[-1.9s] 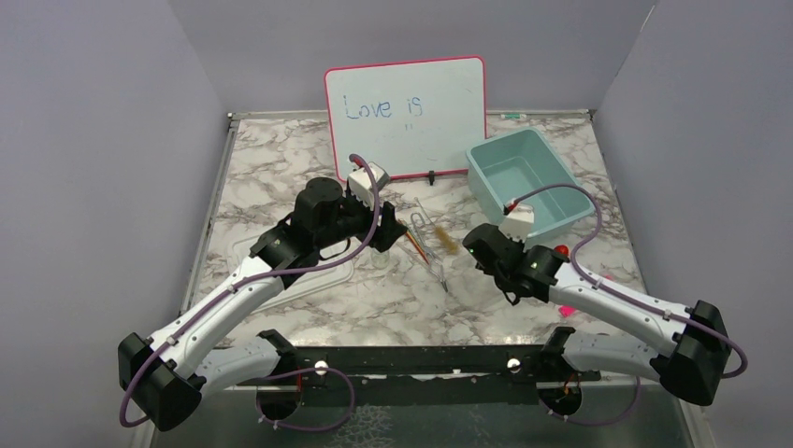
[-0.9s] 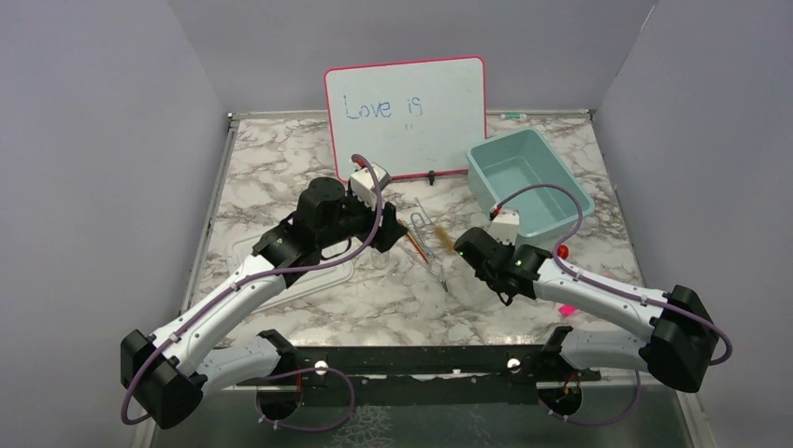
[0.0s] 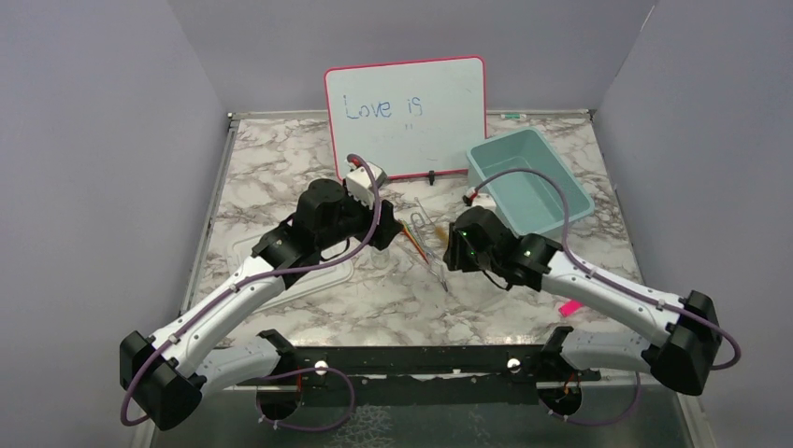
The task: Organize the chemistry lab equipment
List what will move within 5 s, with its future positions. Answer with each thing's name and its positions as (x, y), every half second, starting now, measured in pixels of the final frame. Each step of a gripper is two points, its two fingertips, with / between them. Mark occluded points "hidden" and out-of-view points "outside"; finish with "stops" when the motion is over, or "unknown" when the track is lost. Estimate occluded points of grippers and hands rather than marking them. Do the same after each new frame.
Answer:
small clear glass flask: (380, 254) (380, 254) (380, 254) hidden hidden hidden (518, 167) (510, 178) (511, 173) stops
robot's left gripper: (381, 211)/(403, 225) (334, 201)/(365, 206) (267, 209)/(306, 195) (262, 212)/(300, 196) (263, 212)/(301, 196) (269, 210)/(309, 198) (285, 211)/(324, 202) (288, 211)/(327, 203) (289, 211)/(328, 203) (293, 210)/(332, 203) (312, 208)/(350, 207)
robot's right gripper: (445, 257)/(460, 256) (402, 262)/(423, 256) (369, 258)/(399, 249) (372, 258)/(388, 252) (382, 222)/(399, 217) (477, 145)/(496, 147) (512, 162)/(529, 166) (506, 173)/(521, 176) (504, 168)/(524, 173) (513, 145)/(538, 152) (540, 168)/(569, 179)

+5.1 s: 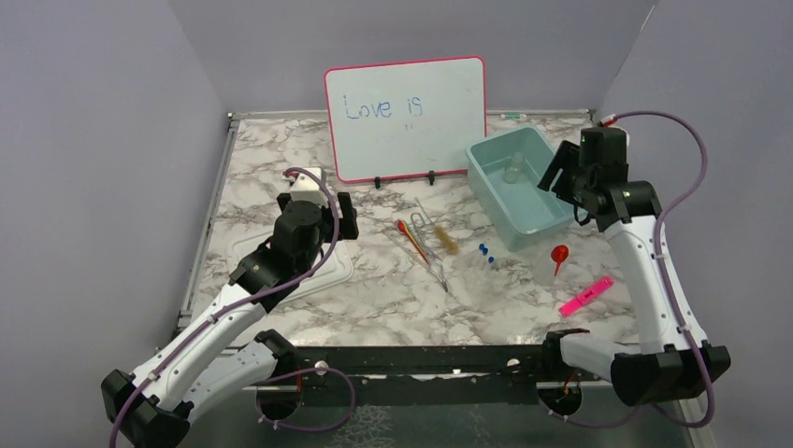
wash bottle with red spout cap: (550, 265) (550, 265) (550, 265) (550, 265) (575, 228) (555, 180) (532, 191) (529, 186) hidden hidden (528, 183)
robot's right gripper: (545, 180)/(574, 193) (553, 244)/(580, 264) (545, 249)/(572, 271) (548, 253)/(564, 268) (582, 210)/(599, 228) (554, 168)/(574, 181) (527, 180)/(545, 190) (522, 177)/(539, 186) (520, 170)/(547, 183) (517, 144)/(541, 152) (424, 230)/(435, 227)

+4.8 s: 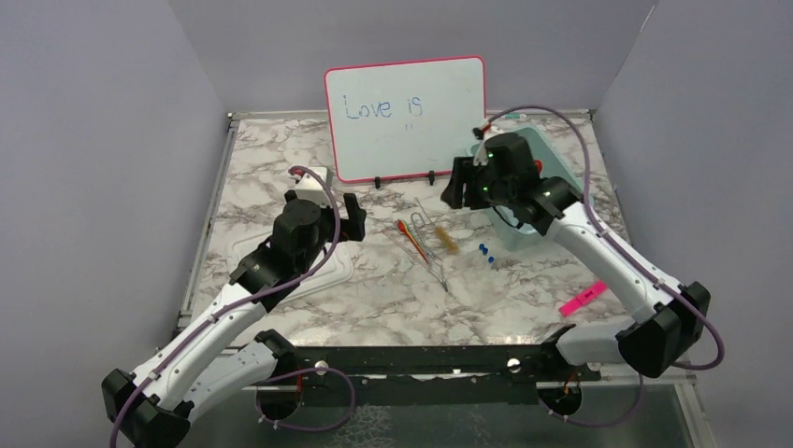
metal crucible tongs: (429, 248) (429, 248) (428, 248) (428, 243) (429, 235) (447, 172) (521, 141) (515, 172) (511, 188) (509, 192) (509, 194)
robot's right gripper: (445, 195)/(465, 194) (424, 255)/(435, 253) (424, 249)/(428, 248) (421, 248)/(426, 247) (422, 233)/(426, 232) (446, 176)/(450, 175) (519, 143)/(523, 143) (514, 171)/(517, 170) (504, 196)/(507, 194) (499, 200)/(506, 198) (501, 171)/(514, 169)

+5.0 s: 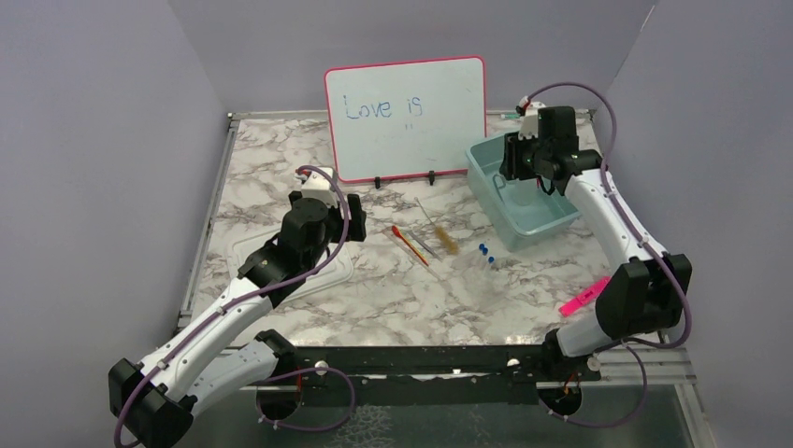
red and yellow spatula spoon set: (410, 245) (410, 245) (410, 245) (410, 245) (410, 244) (409, 243) (421, 209) (478, 188) (509, 184) (506, 198) hidden
robot's left gripper: (327, 210)/(364, 212) (326, 208)/(362, 211) (326, 205)/(363, 208) (325, 206)/(362, 209) (325, 206)/(362, 209) (326, 206)/(362, 209) (325, 207)/(362, 210) (330, 208)/(366, 212) (343, 208)/(377, 216) stops
robot's right gripper: (501, 170)/(514, 168) (443, 199)/(457, 195) (423, 249)/(433, 246) (409, 246)/(414, 244) (407, 243)/(411, 241) (406, 239)/(406, 239) (412, 186)/(412, 186) (512, 143)/(512, 143) (508, 179)/(508, 179) (498, 189)/(503, 188) (500, 164)/(512, 163)

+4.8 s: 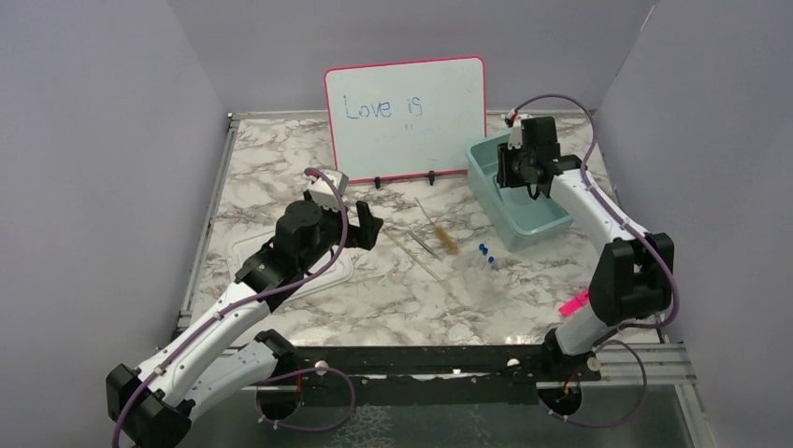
test tube brush with tan bristles: (439, 230) (439, 230) (439, 230) (437, 230) (434, 224) (449, 182) (495, 158) (514, 179) hidden hidden hidden
robot's right gripper: (499, 179)/(508, 178) (463, 171)/(476, 167) (428, 218)/(442, 215) (428, 228)/(437, 225) (429, 224)/(429, 224) (427, 174)/(427, 174) (512, 133)/(512, 133) (507, 170)/(507, 170) (499, 186)/(503, 185) (483, 160)/(493, 157) (434, 198)/(449, 187)

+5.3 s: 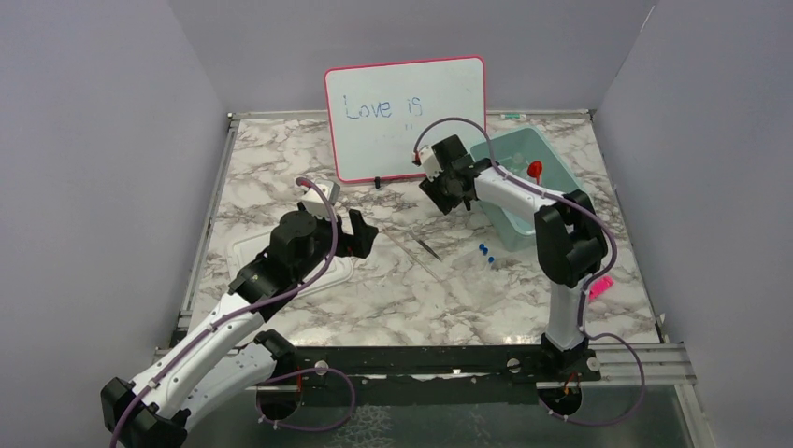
clear plastic pipette: (446, 212) (446, 212) (444, 212) (438, 193) (455, 170) (500, 184) (511, 191) (504, 198) hidden hidden hidden
robot's left gripper: (343, 221)/(376, 228) (344, 222)/(377, 229) (344, 222)/(377, 229) (344, 222)/(377, 228) (343, 221)/(376, 228) (354, 223)/(385, 230) (366, 217)/(396, 225) (371, 220)/(401, 225) (377, 237)/(404, 233) (385, 253)/(404, 248) (368, 248)/(385, 242)
robot's right gripper: (440, 209)/(450, 198) (440, 208)/(446, 202) (441, 211)/(441, 211) (427, 186)/(427, 186) (453, 161)/(453, 161) (504, 176)/(504, 176) (506, 190)/(507, 190) (498, 194)/(506, 192) (491, 168)/(501, 166) (423, 252)/(433, 248) (418, 274)/(428, 271)

